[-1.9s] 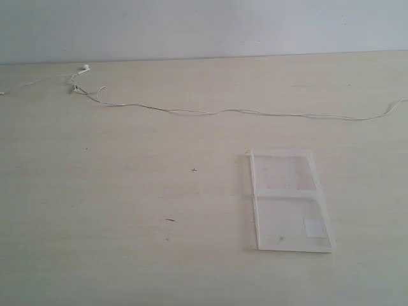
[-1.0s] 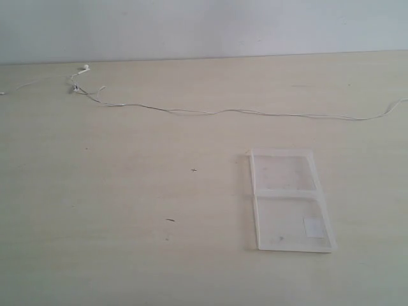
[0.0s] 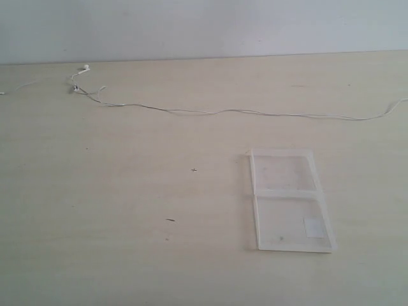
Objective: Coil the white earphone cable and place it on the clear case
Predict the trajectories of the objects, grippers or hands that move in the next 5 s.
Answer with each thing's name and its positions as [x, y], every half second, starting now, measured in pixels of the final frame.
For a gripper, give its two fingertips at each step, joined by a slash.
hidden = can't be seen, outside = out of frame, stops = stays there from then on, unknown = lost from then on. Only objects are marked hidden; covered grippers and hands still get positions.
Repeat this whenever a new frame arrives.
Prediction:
robot's right gripper: outside outside outside outside outside outside [365, 48]/[366, 48] [248, 48]/[248, 48] [244, 94]/[246, 79] [238, 109]/[241, 94] [203, 113]/[205, 97]

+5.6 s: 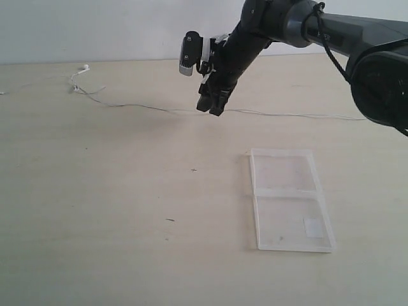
white earphone cable: [198, 112] [197, 108] [197, 96] [196, 85] [221, 70] [245, 68] [262, 92] [279, 115] [294, 116] [248, 105] [261, 105]
robot's left gripper: outside outside outside outside outside outside outside outside outside outside [193, 41]/[210, 84]
robot's right gripper: [200, 112]/[202, 96] [200, 120]/[203, 104] [201, 113]/[201, 111] [200, 73]/[200, 72] [228, 2]/[228, 2] outside outside outside outside outside outside

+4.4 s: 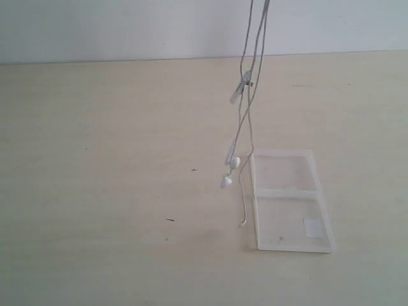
white earphone cable: [246, 105] [259, 105] [260, 105] [270, 108] [260, 104] [257, 104] [264, 111] [244, 111] [244, 99] [250, 104] [263, 113]
robot's left gripper: outside [178, 27]/[195, 63] [254, 18]/[285, 68] [283, 81]/[294, 156] [243, 36]/[265, 93] [286, 47]/[310, 108] [286, 25]/[320, 76] [293, 45]/[314, 74] [293, 57]/[306, 76] [290, 46]/[318, 85] [297, 43]/[319, 72]

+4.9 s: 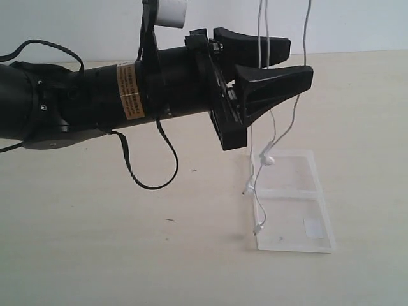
white earphone cable: [270, 115] [235, 105] [234, 101] [224, 102] [226, 76] [214, 104] [206, 115] [196, 115] [172, 115] [147, 115] [137, 116]
robot's left gripper: [294, 45]/[318, 75] [304, 49]/[313, 61] [303, 78]/[304, 78] [287, 47]/[287, 48] [265, 24]/[265, 25] [260, 29]/[261, 29] [255, 38]/[255, 38] [243, 40]/[244, 40] outside [170, 11]/[170, 12] [175, 25]/[175, 26]
robot's right gripper: outside outside outside outside outside [353, 9]/outside outside [286, 1]/outside outside [201, 47]/[213, 20] [159, 111]/[167, 78]

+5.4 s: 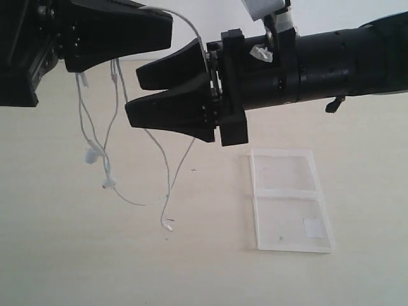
white earphone cable: [137, 118] [126, 123] [126, 121] [127, 121] [125, 125] [128, 121] [128, 117] [131, 119] [136, 119] [146, 119] [157, 122]
robot's left gripper: [179, 32]/[179, 32] [179, 34]/[179, 34] [173, 28]/[173, 29] [171, 28]/[171, 28] [178, 34]/[178, 35] [178, 26]/[178, 27] [179, 7]/[179, 7] [186, 11]/[186, 11] [166, 12]/[166, 13] [152, 29]/[152, 29] [143, 25]/[157, 45]
robot's right gripper: [122, 115]/[133, 80] [75, 145]/[90, 101] [98, 127]/[125, 98] [113, 115]/[144, 90] [88, 127]/[112, 93] [74, 134]/[94, 96] [68, 134]/[89, 99] [77, 112]/[82, 106] [102, 109]/[103, 109] [112, 117]/[113, 117] [138, 110]/[139, 110]

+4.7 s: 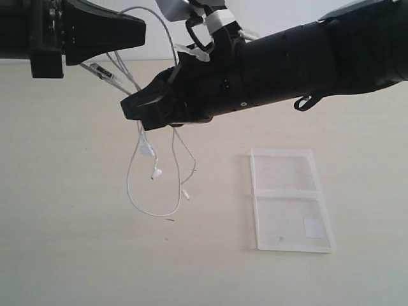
white earphone cable: [151, 119] [161, 123] [171, 127] [180, 131] [192, 84] [243, 89] [305, 105] [295, 123] [294, 151] [292, 175] [284, 191]
robot's left gripper: [150, 31]/[150, 31] [142, 31]/[159, 51] [141, 65]/[161, 47] [139, 79]/[160, 60] [145, 88]/[159, 68] [146, 86]/[158, 72] [137, 80]/[158, 70] [133, 90]/[156, 82] stops
robot's right gripper: [123, 112]/[124, 112] [150, 115]/[151, 115] [171, 120]/[172, 120] [177, 116]/[178, 116] [190, 49]/[191, 48] [240, 34]/[241, 34] [305, 80]/[306, 80] [295, 109]/[296, 109] [305, 100]/[306, 101] [300, 154]/[301, 154] [289, 167]/[290, 167]

